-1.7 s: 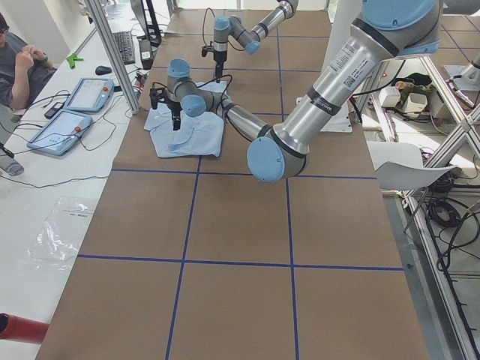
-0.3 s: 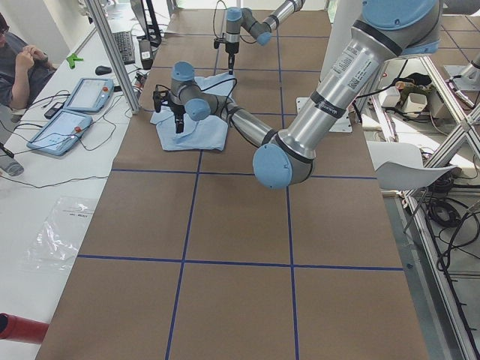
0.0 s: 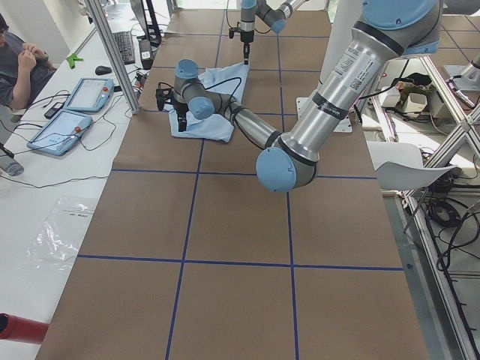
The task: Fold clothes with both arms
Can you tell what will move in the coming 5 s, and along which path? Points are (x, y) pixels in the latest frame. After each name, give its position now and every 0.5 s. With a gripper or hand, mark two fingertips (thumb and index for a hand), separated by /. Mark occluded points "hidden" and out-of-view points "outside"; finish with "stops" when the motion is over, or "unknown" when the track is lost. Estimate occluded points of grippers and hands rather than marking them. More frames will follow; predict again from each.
light blue shirt: (209, 106) (234, 97) (259, 88) (258, 88) (258, 88) (257, 88) (257, 88) (257, 89) (252, 93) (247, 98) (236, 103)
robot's left gripper: (181, 131)/(179, 115) (186, 130)/(184, 113) (192, 129)/(190, 111) (215, 125)/(212, 109) (235, 120)/(230, 106) (242, 123)/(237, 111) (245, 126)/(241, 114) (245, 124)/(243, 118) (242, 120)/(242, 120) (221, 121)/(221, 121) (188, 123)/(188, 122)
robot's right gripper: (246, 65)/(246, 65) (284, 56)/(284, 56) (305, 61)/(304, 60) (284, 58)/(281, 55) (268, 48)/(266, 47) (265, 47)/(264, 46) (265, 47)/(263, 45) (264, 47)/(262, 45) (263, 46)/(262, 44) stops

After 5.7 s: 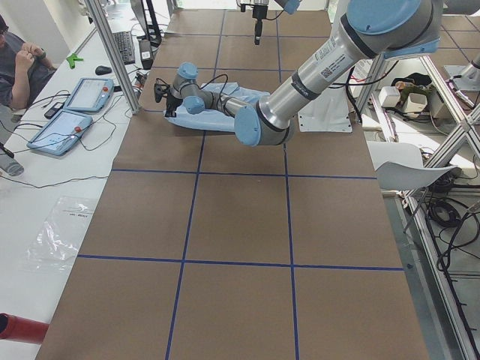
hand on the left: (21, 52)/(28, 50) (22, 52)/(28, 51) (22, 52)/(29, 51) (22, 52)/(29, 50) (30, 54)/(38, 55) (37, 57)/(47, 60) outside outside outside outside outside
robot's left gripper: (168, 117)/(168, 116) (166, 119)/(165, 114) (171, 128)/(171, 112) (188, 135)/(188, 118) (196, 138)/(196, 121) stops
robot's right gripper: (258, 45)/(257, 44) (256, 47)/(255, 45) (251, 56)/(250, 53) (252, 76)/(249, 70) (252, 93)/(246, 84) (251, 100)/(245, 89) (253, 103)/(246, 93) (250, 101)/(243, 90) (244, 85)/(237, 75) (239, 73)/(232, 63) (224, 86)/(218, 76)

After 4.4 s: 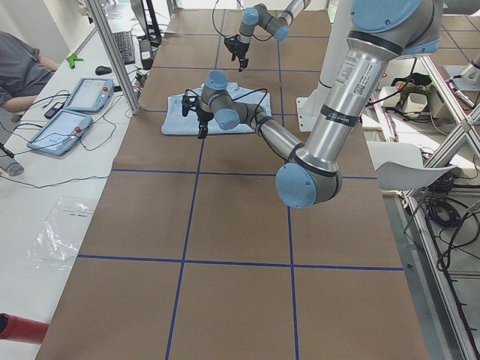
robot's left gripper: (200, 138)/(200, 122) (199, 139)/(200, 122) (199, 141)/(199, 125) (198, 141)/(199, 125) (198, 141)/(199, 125) (199, 139)/(199, 123) (201, 137)/(201, 121) (208, 131)/(208, 114) (242, 120)/(238, 104) (272, 125)/(264, 111) (276, 129)/(268, 116)
robot's right gripper: (241, 72)/(234, 62) (225, 84)/(219, 74) (219, 100)/(214, 89) (220, 106)/(215, 94) (221, 106)/(216, 94) (217, 98)/(213, 87) (212, 87)/(208, 77) (213, 76)/(209, 66) (230, 71)/(227, 64) (241, 73)/(239, 67) (242, 74)/(240, 67)

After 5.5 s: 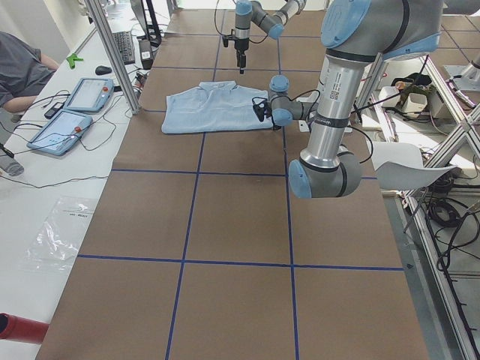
robot's left gripper: (274, 129)/(268, 118) (270, 129)/(265, 119) (270, 128)/(265, 119) (270, 127)/(265, 117) (268, 123)/(267, 120) (267, 121)/(267, 120) stops
robot's right gripper: (242, 74)/(240, 67) (242, 74)/(240, 67) (242, 74)/(240, 67) (242, 74)/(240, 67) (242, 74)/(240, 67) (244, 75)/(243, 69) (254, 88)/(257, 81) (258, 92)/(265, 85) (261, 97)/(268, 89) (262, 100)/(268, 91) (262, 101)/(269, 93)

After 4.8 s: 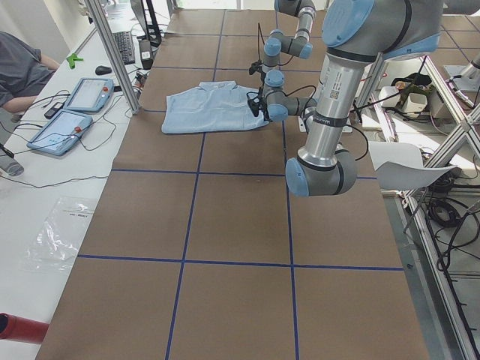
light blue shirt: (216, 110) (216, 110) (216, 109) (217, 109) (219, 109) (233, 108) (247, 107) (244, 108) (239, 109) (234, 109) (232, 109)
robot's left gripper: (265, 120)/(265, 120) (265, 120)/(265, 120) (265, 120)/(265, 120) (264, 119)/(264, 119) (269, 113)/(268, 113) (285, 105)/(285, 105) (298, 100)/(298, 100) (279, 100)/(279, 100) (250, 100)/(250, 100) (233, 103)/(233, 103) (221, 108)/(221, 107)
robot's right gripper: (262, 101)/(269, 92) (263, 101)/(269, 93) (264, 100)/(267, 96) (265, 96)/(265, 96) (269, 94)/(269, 93) (286, 86)/(286, 86) (295, 79)/(295, 79) (270, 79)/(271, 78) (246, 80)/(246, 80) (228, 82)/(228, 82) (218, 85)/(218, 85)

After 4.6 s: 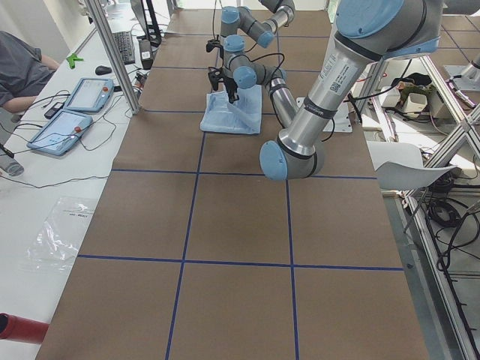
hand on the left: outside outside outside outside outside outside outside outside outside (48, 63)/(54, 68) (67, 58)/(75, 62)
robot's left gripper: (231, 103)/(231, 103) (220, 108)/(220, 108) (216, 111)/(216, 111) (215, 115)/(213, 109) (208, 119)/(204, 105) (199, 132)/(198, 116) (188, 168)/(194, 151) (190, 227)/(203, 207) (189, 250)/(204, 229) (202, 259)/(213, 235) (213, 262)/(221, 236)
robot's right gripper: (226, 82)/(226, 82) (217, 86)/(217, 86) (213, 92)/(213, 92) (212, 94)/(214, 91) (209, 91)/(213, 83) (206, 67)/(208, 59) (215, 37)/(213, 29) (231, 17)/(228, 11) (236, 12)/(234, 6) stops

